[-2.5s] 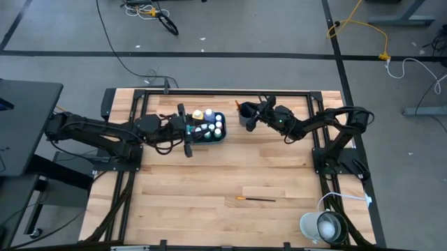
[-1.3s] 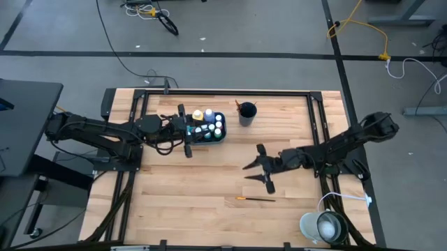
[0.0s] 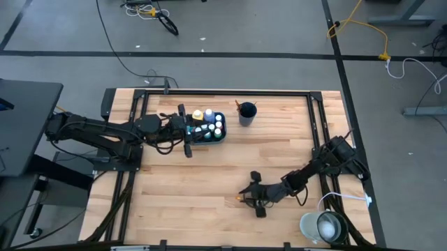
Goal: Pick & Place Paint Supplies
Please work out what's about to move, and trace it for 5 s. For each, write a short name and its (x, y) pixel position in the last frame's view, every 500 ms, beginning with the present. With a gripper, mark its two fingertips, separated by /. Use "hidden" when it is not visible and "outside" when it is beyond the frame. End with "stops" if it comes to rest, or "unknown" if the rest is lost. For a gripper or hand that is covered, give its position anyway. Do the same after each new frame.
black paintbrush with orange tip: (256, 199) (256, 199) (255, 198) (254, 193) (248, 172) (245, 149) (242, 141) (239, 136) (237, 135) (234, 137) (233, 138)
robot's left gripper: (209, 122)/(211, 129) (210, 124)/(211, 132) (210, 124)/(211, 131) (210, 124)/(211, 132) (210, 131)/(210, 138) (214, 132)/(215, 139) (224, 137)/(225, 144) (238, 137)/(239, 146) (242, 133)/(242, 146) (241, 135)/(241, 146) (241, 140)/(240, 150)
robot's right gripper: (240, 202)/(239, 194) (241, 200)/(241, 193) (239, 197)/(239, 194) (238, 194)/(238, 194) (232, 169)/(232, 169) (234, 138)/(234, 138) (239, 129)/(239, 129) (231, 129)/(231, 129) (231, 132)/(231, 132) (226, 134)/(226, 134) (226, 139)/(226, 139)

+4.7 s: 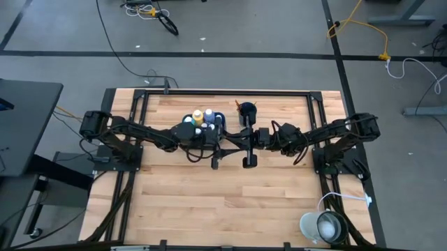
black paintbrush with orange tip: (233, 137) (232, 139) (231, 140) (231, 141) (231, 142) (231, 142) (231, 142) (230, 142) (219, 149) (213, 147) (212, 146)
robot's left gripper: (241, 138)/(240, 149) (240, 140)/(240, 148) (232, 135)/(233, 144) (229, 135)/(229, 145) (228, 137)/(228, 143) (227, 136)/(228, 142) (228, 136)/(228, 141) stops
robot's right gripper: (226, 137)/(226, 136) (225, 141)/(225, 140) (225, 140)/(225, 139) (228, 141)/(228, 141) (228, 142)/(228, 141) (230, 140)/(230, 140) (230, 141)/(230, 141) (230, 141)/(230, 140) (230, 142)/(230, 138) (234, 153)/(234, 146) (233, 150)/(235, 143)

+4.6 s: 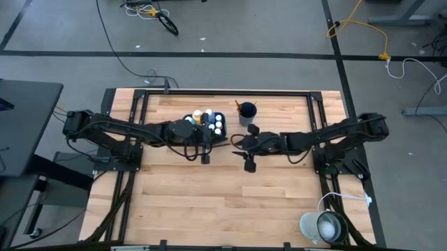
black paintbrush with orange tip: (212, 146) (212, 146) (213, 146) (213, 146) (213, 153) (212, 160) (214, 164) (217, 166) (219, 168) (220, 163) (222, 155)
robot's left gripper: (227, 138)/(227, 139) (226, 138)/(227, 139) (227, 138)/(227, 138) (226, 138)/(227, 138) (226, 136)/(226, 137) (224, 148)/(224, 149) (223, 160)/(223, 167) (223, 167)/(224, 174) (223, 167)/(224, 172) (223, 170)/(223, 171) (227, 159)/(227, 160)
robot's right gripper: (232, 152)/(233, 145) (234, 149)/(235, 143) (234, 145)/(235, 139) (235, 146)/(236, 144) (235, 155)/(235, 155) (235, 162)/(235, 162) (234, 168)/(234, 168) (234, 168)/(234, 168) (233, 170)/(233, 170) (232, 169)/(232, 169) (242, 152)/(242, 147)

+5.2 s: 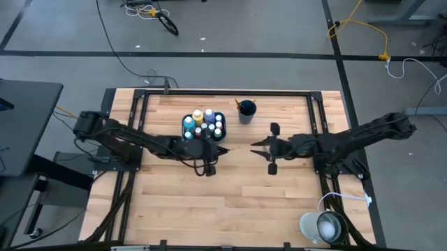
black paintbrush with orange tip: (222, 152) (223, 150) (224, 149) (227, 146) (237, 133) (250, 108) (245, 110) stops
robot's left gripper: (227, 151)/(227, 152) (229, 148)/(229, 150) (229, 148)/(229, 150) (229, 146)/(229, 149) (224, 130)/(227, 138) (224, 129)/(227, 138) (224, 129)/(227, 138) (215, 122)/(220, 131) (192, 128)/(192, 129) (174, 137)/(174, 138) (168, 141)/(168, 141)
robot's right gripper: (250, 150)/(250, 145) (245, 148)/(245, 142) (227, 153)/(226, 144) (227, 149)/(227, 147) (239, 129)/(239, 128) (252, 101)/(252, 100) (247, 108)/(248, 105) (249, 103)/(252, 98) (265, 116)/(265, 116) (269, 133)/(269, 133) (277, 141)/(277, 141)

